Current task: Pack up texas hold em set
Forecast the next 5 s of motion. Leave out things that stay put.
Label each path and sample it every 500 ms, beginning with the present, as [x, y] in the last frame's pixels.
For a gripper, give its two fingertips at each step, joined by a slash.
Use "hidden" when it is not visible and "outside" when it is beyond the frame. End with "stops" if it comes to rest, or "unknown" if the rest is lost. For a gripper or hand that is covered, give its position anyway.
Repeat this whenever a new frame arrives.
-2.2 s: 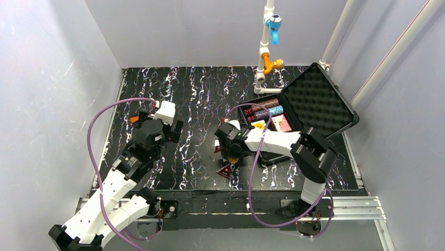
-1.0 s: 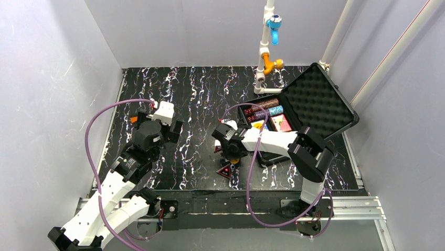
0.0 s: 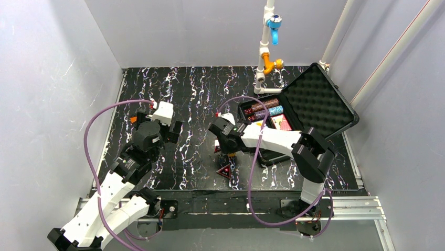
orange round button: [232, 152] [233, 144] [247, 133] [263, 123] [273, 119] [279, 118] stops
left gripper: [175, 141]/[137, 129] [175, 141]/[137, 129] [175, 141]/[137, 129] [175, 141]/[137, 129] [175, 141]/[138, 129] [176, 141]/[139, 128] [177, 141]/[140, 128] [177, 141]/[140, 128] [179, 142]/[143, 128] [183, 144]/[147, 128] [201, 146]/[179, 133]
right gripper: [226, 153]/[238, 151] [227, 145]/[239, 144] [242, 133]/[254, 132] [257, 122]/[269, 122] [267, 118]/[279, 119] [273, 117]/[285, 118] [275, 118]/[287, 120] [275, 119]/[288, 121] [273, 117]/[289, 121] [270, 115]/[289, 120] [261, 115]/[282, 119]

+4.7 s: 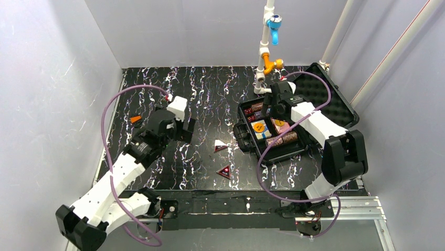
shiny triangular all-in marker: [220, 146] [220, 146] [220, 146] hidden hidden [220, 146] [220, 146] [220, 146] [220, 146] [223, 146] [232, 142]
left gripper: [188, 141]/[155, 125] [208, 148]/[191, 137] [221, 150]/[209, 141] [228, 151]/[218, 143] [228, 150]/[218, 143] [227, 149]/[217, 144] [227, 149]/[216, 145] [226, 148]/[216, 146] [226, 148]/[216, 146] [228, 147]/[218, 145] [237, 142]/[227, 140]
right gripper: [264, 115]/[284, 119] [260, 115]/[280, 119] [262, 113]/[282, 118] [263, 113]/[282, 118] [262, 114]/[281, 119] [261, 114]/[280, 119] [261, 114]/[280, 119] [260, 114]/[280, 119] [260, 114]/[280, 119] [262, 111]/[282, 117] [266, 105]/[286, 113]

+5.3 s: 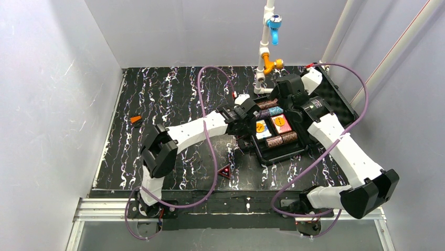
shiny triangular all-in marker: [241, 137] hidden hidden hidden [259, 129] stops
left gripper: [245, 137]/[236, 135] [258, 132]/[249, 130] [261, 131]/[252, 129] [262, 130]/[253, 128] [263, 130]/[254, 128] [264, 130]/[254, 127] [262, 130]/[251, 126] [256, 130]/[245, 125] [250, 130]/[239, 123] [223, 128]/[202, 120] [186, 122]/[150, 116]
right gripper: [270, 99]/[289, 110] [274, 98]/[292, 110] [274, 99]/[292, 110] [274, 99]/[292, 110] [273, 99]/[292, 110] [273, 100]/[292, 111] [272, 100]/[291, 111] [270, 99]/[290, 110] [268, 99]/[290, 109] [261, 106]/[283, 113] [249, 120]/[271, 124]

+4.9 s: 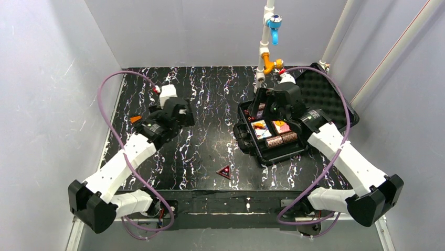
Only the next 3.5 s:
left gripper: [191, 125]/[156, 119] [174, 115]/[135, 110] [168, 117]/[128, 113] [164, 119]/[124, 115] stops
right gripper: [252, 114]/[275, 119] [240, 136]/[259, 137] [227, 154]/[246, 154] [218, 167]/[237, 166] [216, 172]/[233, 172] stops

